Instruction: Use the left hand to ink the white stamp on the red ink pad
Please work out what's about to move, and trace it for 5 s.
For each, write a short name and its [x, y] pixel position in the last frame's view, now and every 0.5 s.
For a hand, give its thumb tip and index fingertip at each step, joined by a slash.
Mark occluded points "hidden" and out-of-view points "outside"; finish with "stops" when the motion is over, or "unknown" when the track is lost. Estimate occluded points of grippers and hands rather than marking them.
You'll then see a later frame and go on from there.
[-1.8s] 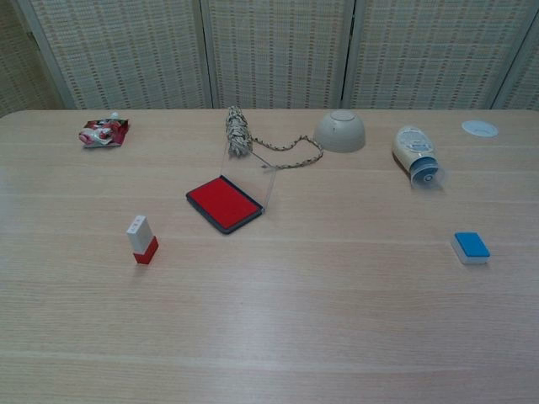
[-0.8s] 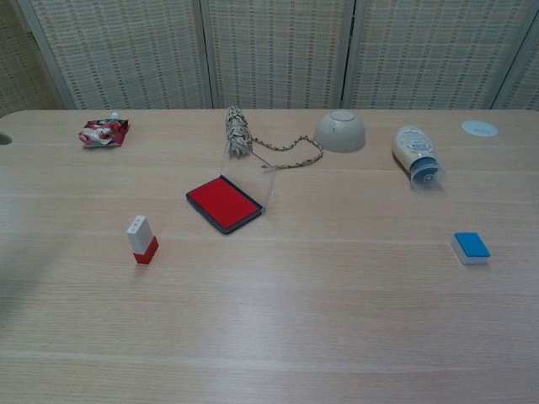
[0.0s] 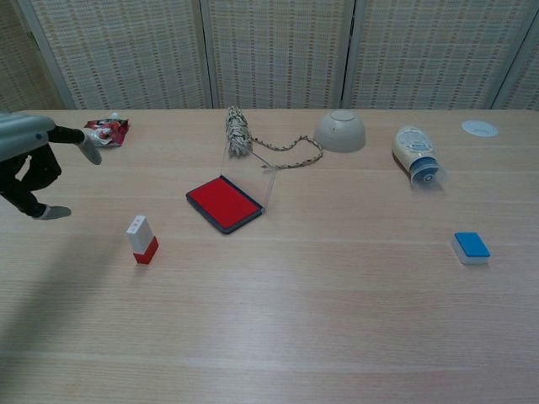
left robot hand: [70, 212]/[99, 162] [87, 226]/[115, 181] [107, 238]/[132, 198] [117, 243]/[138, 209] [124, 245]/[140, 214] [135, 246]/[151, 215] [133, 243]/[148, 214] [131, 245]/[144, 217] [135, 248]/[148, 222] [136, 251]/[147, 225] [132, 245]/[139, 219]

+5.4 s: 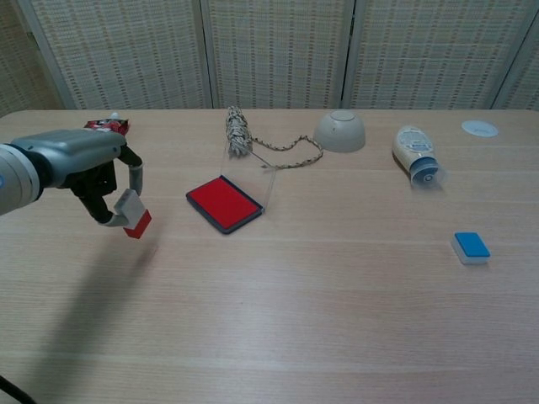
white stamp with red base: [133, 214] [168, 194] [185, 164] [204, 163] [215, 177] [218, 186] [219, 190] [214, 188] [191, 177] [155, 190] [142, 207]
left robot hand: [127, 221]/[135, 195] [162, 201]/[169, 176] [180, 170]/[189, 146] [201, 167]/[207, 146] [212, 180]/[219, 161] [215, 189]/[221, 170] [216, 193]/[222, 175] [211, 192]/[218, 173] [186, 183]/[194, 161] [150, 196]/[158, 173] [137, 213]/[145, 191]

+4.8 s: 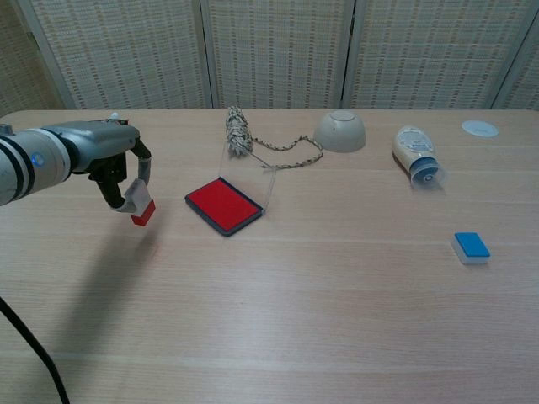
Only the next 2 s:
white stamp with red base: [140, 202] [146, 215] [143, 222] [150, 222] [150, 222]
left robot hand: [135, 208]/[142, 185] [141, 221]/[148, 199] [138, 227]/[147, 205] [141, 231]/[163, 189] [115, 187]/[140, 103]

